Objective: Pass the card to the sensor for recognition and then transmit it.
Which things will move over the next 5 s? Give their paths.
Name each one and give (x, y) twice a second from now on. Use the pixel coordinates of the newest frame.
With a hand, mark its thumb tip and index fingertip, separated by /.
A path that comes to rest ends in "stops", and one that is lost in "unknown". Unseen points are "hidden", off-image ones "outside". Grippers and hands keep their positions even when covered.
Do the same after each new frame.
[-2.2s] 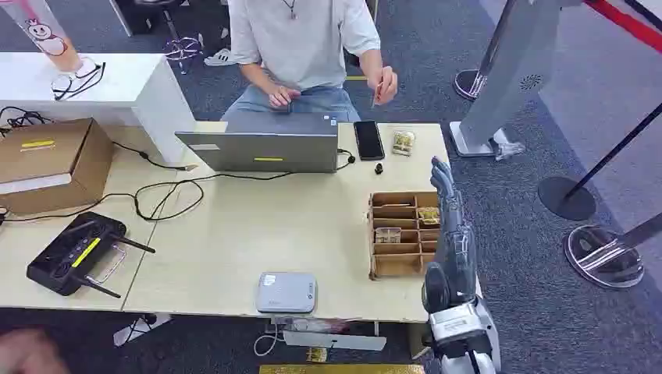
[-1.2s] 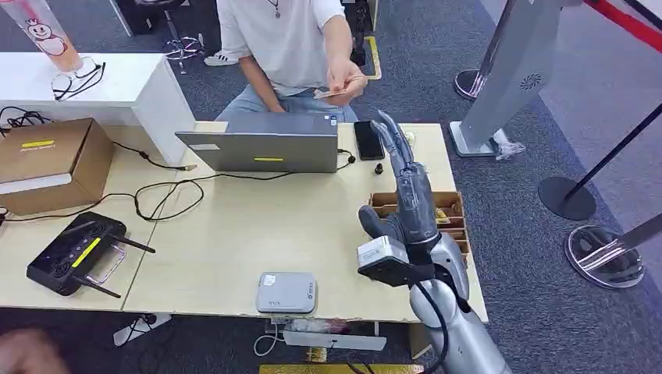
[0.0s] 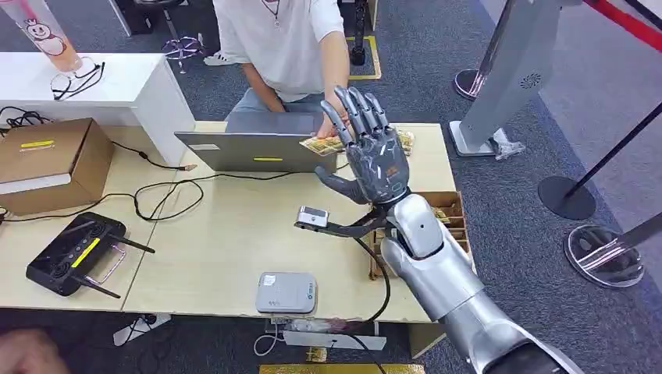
yellow printed card: (323, 146) (324, 162) (325, 165) (323, 165) (315, 169) (304, 183) (293, 198) (281, 223) (278, 241) (285, 259) (290, 275)
yellow printed card: (403, 141) (403, 141) (403, 141) (403, 141) (403, 141) (403, 141) (403, 141) (420, 144) (464, 154) (462, 210) (446, 254)
gray robot hand: (318, 169)/(323, 103) (336, 170)/(318, 111) (334, 171)/(312, 116) (333, 170)/(315, 133) (329, 170)/(321, 158) (318, 182)/(311, 171) (306, 195)/(301, 185) (293, 216)/(288, 206) (290, 228)/(284, 218) (293, 249)/(286, 239) (295, 266)/(288, 257)
human hand on the right: (322, 137)/(333, 143) (320, 153)/(332, 157) (321, 157)/(334, 160) (319, 160)/(332, 161) (327, 156)/(340, 157) (355, 146)/(368, 149) (383, 136)/(395, 141) (413, 135)/(422, 144) (464, 144)/(465, 159) (470, 203)/(470, 216) (459, 247)/(460, 256)

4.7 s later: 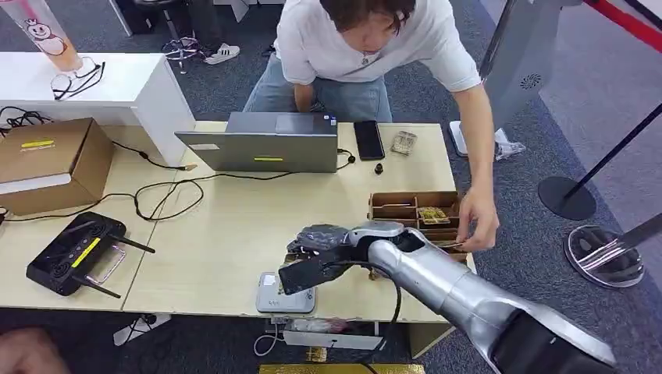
yellow printed card: (290, 267) (291, 281) (275, 290) (273, 288) (282, 292) (291, 294) (291, 294) (290, 294) (290, 290) (283, 278) (275, 250)
yellow printed card: (449, 245) (445, 259) hidden hidden hidden hidden hidden hidden hidden hidden hidden
yellow printed card: (433, 215) (433, 215) (433, 215) (435, 216) (449, 215) stops
gray robot hand: (296, 259)/(289, 250) (295, 271)/(288, 262) (277, 274)/(268, 263) (276, 271)/(267, 260) (287, 275)/(277, 264) (294, 277)/(286, 267) (293, 277)/(285, 267) (292, 277)/(284, 267) (291, 271)/(283, 261) (286, 259)/(278, 249) (283, 234)/(274, 224)
human hand on the right: (460, 240)/(462, 249) (458, 251)/(458, 260) (454, 246)/(462, 264) (446, 216)/(449, 222) (453, 209)/(461, 222) (447, 86)/(455, 93) (343, 103)/(344, 109) (299, 109)/(296, 116) (301, 108)/(297, 116) (306, 110)/(303, 116) (306, 93)/(303, 103)

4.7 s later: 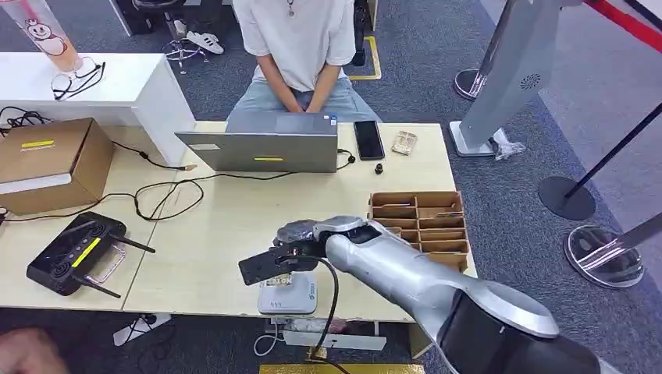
yellow printed card: (279, 272) (272, 236) (271, 198) (298, 156) (314, 134) (316, 132) (325, 125) (324, 123) (294, 83) (272, 54) hidden
gray robot hand: (283, 253)/(275, 244) (283, 221)/(273, 211) (287, 188)/(279, 176) (315, 155)/(315, 138) (333, 136)/(331, 123) (334, 135)/(329, 124) (342, 132)/(339, 119) (337, 136)/(330, 111) (320, 153)/(323, 102) (312, 162)/(318, 97) (325, 161)/(319, 102)
human hand on the right: (308, 111)/(305, 117) (305, 81)/(302, 93) (308, 53)/(305, 73) (337, 48)/(324, 82) (345, 82)/(320, 122) (329, 112)/(302, 142) (325, 112)/(293, 128) (326, 106)/(291, 118) (297, 77)/(280, 86) (274, 56)/(272, 64) outside

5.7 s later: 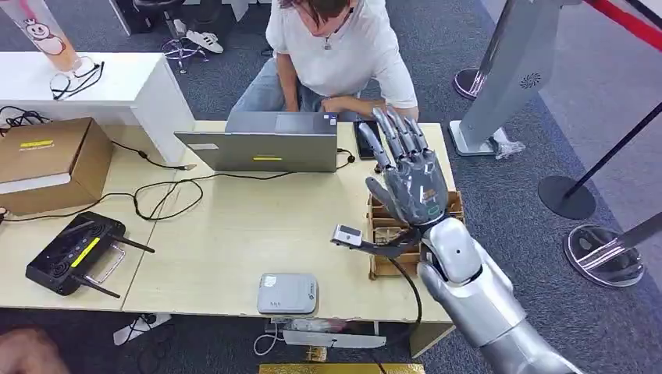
gray robot hand: (368, 181)/(362, 126) (417, 221)/(414, 168) (448, 254)/(444, 200) (449, 265)/(440, 208) (448, 265)/(437, 206) (455, 269)/(442, 210) (462, 273)/(446, 214) (466, 277)/(450, 217) (467, 279)/(450, 220) (465, 284)/(448, 225) (463, 285)/(445, 228)
human hand on the right: (325, 101)/(322, 110) (323, 95)/(321, 105) (322, 92)/(320, 102) (320, 92)/(318, 102) (317, 94)/(316, 103) (313, 97)/(314, 106) (310, 100)/(312, 108) (308, 102)/(312, 109) stops

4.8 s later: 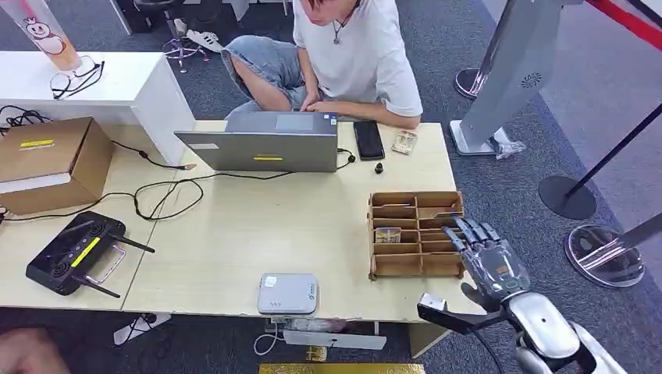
gray robot hand: (463, 287)/(446, 228) (462, 283)/(445, 228) (460, 278)/(444, 227) (457, 273)/(445, 234) (455, 268)/(447, 241) (453, 267)/(445, 244) (453, 265)/(448, 249) (453, 264)/(450, 251) (452, 263)/(449, 251) stops
human hand on the left: (313, 105)/(306, 112) (316, 105)/(309, 112) (318, 104)/(313, 112) (313, 101)/(307, 110) (306, 94)/(298, 106) (312, 100)/(298, 114) (308, 97)/(296, 108) (300, 96)/(290, 105) (296, 99)/(289, 107) (298, 98)/(291, 106) (302, 96)/(297, 104)

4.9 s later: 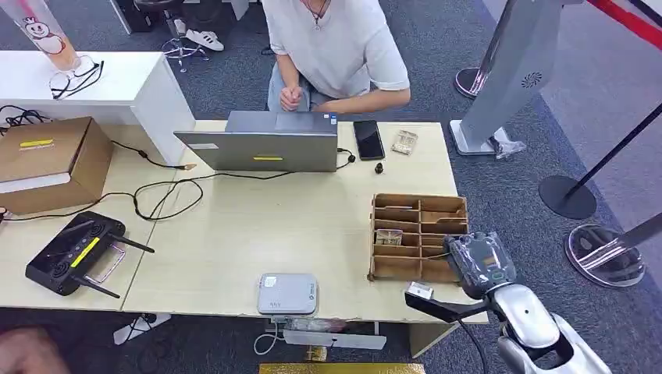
yellow printed card: hidden hidden (353, 67) (355, 56) (357, 55) (358, 65) (359, 85) (365, 104) (373, 128) (369, 153) (359, 161)
yellow printed card: (441, 256) (440, 254) (439, 250) (439, 242) (441, 232) (444, 225) (446, 217) (434, 201) (405, 182) (375, 169) (362, 163)
gray robot hand: (450, 259)/(447, 247) (452, 257)/(448, 244) (454, 253)/(450, 239) (456, 245)/(452, 232) (459, 235)/(454, 222) (463, 228)/(459, 215) (468, 221)/(463, 207) (455, 206)/(449, 191) (424, 187)/(419, 172) (394, 173)/(388, 157) (382, 166)/(375, 150)
human hand on the left: (300, 96)/(295, 104) (314, 92)/(311, 101) (342, 85)/(339, 94) (367, 80)/(364, 88) (369, 78)/(367, 86) (358, 79)/(357, 86) (333, 84)/(332, 93) (307, 88)/(306, 96) (284, 95)/(280, 102) (276, 99)/(271, 106) (276, 100)/(271, 106)
human hand on the right: (313, 108)/(319, 114) (329, 91)/(334, 99) (339, 61)/(347, 74) (337, 49)/(349, 65) (336, 47)/(352, 66) (334, 55)/(351, 75) (333, 73)/(350, 95) (339, 94)/(357, 114) (344, 120)/(360, 136) (339, 154)/(351, 169) (327, 165)/(340, 181)

